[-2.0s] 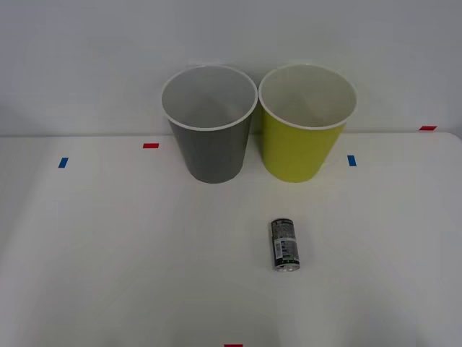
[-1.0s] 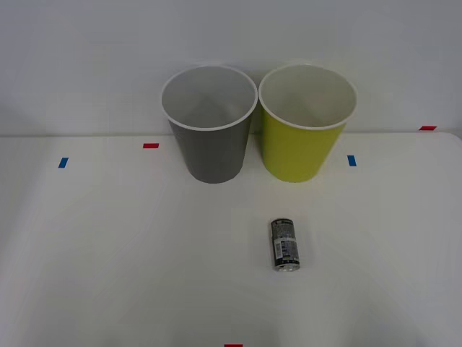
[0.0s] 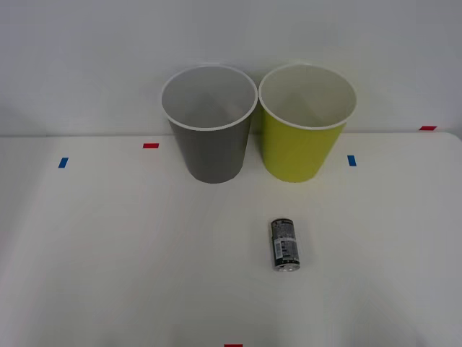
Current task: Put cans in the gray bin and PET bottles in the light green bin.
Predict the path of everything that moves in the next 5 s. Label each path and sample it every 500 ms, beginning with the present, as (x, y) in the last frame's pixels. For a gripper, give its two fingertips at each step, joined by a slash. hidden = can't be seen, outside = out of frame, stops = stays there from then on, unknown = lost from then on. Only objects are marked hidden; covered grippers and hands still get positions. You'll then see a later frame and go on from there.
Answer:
robot's right gripper: outside outside outside outside (381, 320)/(434, 320) (356, 280)/(404, 277) (337, 253)/(382, 256) (322, 227)/(368, 238) (305, 244)/(353, 248) (305, 240)/(353, 245) (272, 224)/(317, 227)

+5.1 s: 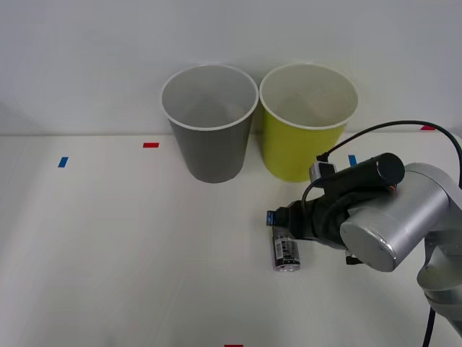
robot's right gripper: (269, 222)/(314, 226) (268, 226)/(312, 229) (265, 228)/(309, 234) (262, 229)/(305, 235) (260, 230)/(302, 237) (258, 232)/(300, 238) (257, 233)/(299, 238) (260, 233)/(298, 238) (275, 234)/(281, 234) (277, 234)/(278, 235) (274, 226)/(275, 226)

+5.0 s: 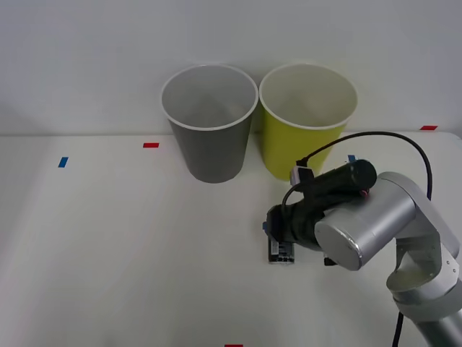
black and silver can: (281, 236) (277, 217) (273, 197) (254, 149) (234, 101) (220, 61) (214, 35) (213, 30) (213, 32) (212, 32) (212, 63)
robot's right gripper: (274, 226)/(275, 226) (273, 208)/(274, 207) (263, 181)/(263, 181) (257, 142)/(257, 142) (227, 86)/(228, 86) (204, 33)/(205, 33) (201, 6)/(202, 6) (201, 8)/(202, 8) (201, 11)/(202, 11) (200, 10)/(201, 10) (189, 12)/(211, 9)

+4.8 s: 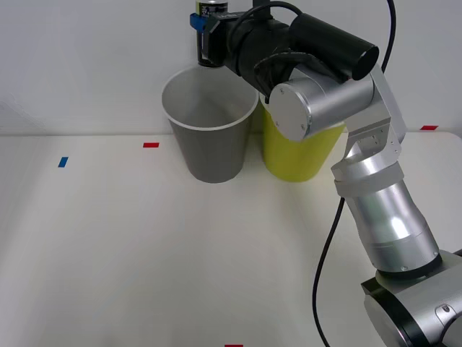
black and silver can: (212, 33) (213, 109) hidden hidden hidden hidden hidden hidden hidden hidden hidden
robot's right gripper: (199, 11)/(202, 11) (171, 4)/outside (167, 25)/(221, 16) (174, 23)/(227, 14) (218, 43)/(274, 32) (293, 86)/(351, 78) (344, 135)/(403, 126) (342, 156)/(399, 152) (346, 205)/(401, 194) (353, 234)/(408, 225) (370, 286)/(431, 278)

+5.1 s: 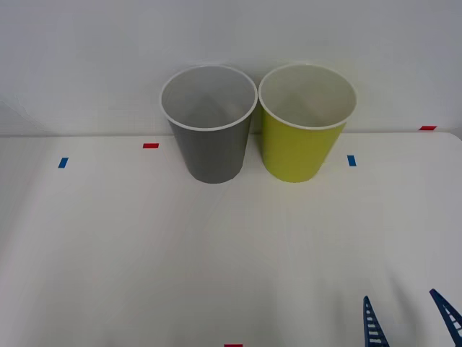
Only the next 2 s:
robot's right gripper: (369, 300)/(430, 293) (374, 328)/(436, 324) (382, 338)/(445, 336) (378, 340)/(441, 339) (378, 340)/(441, 339)

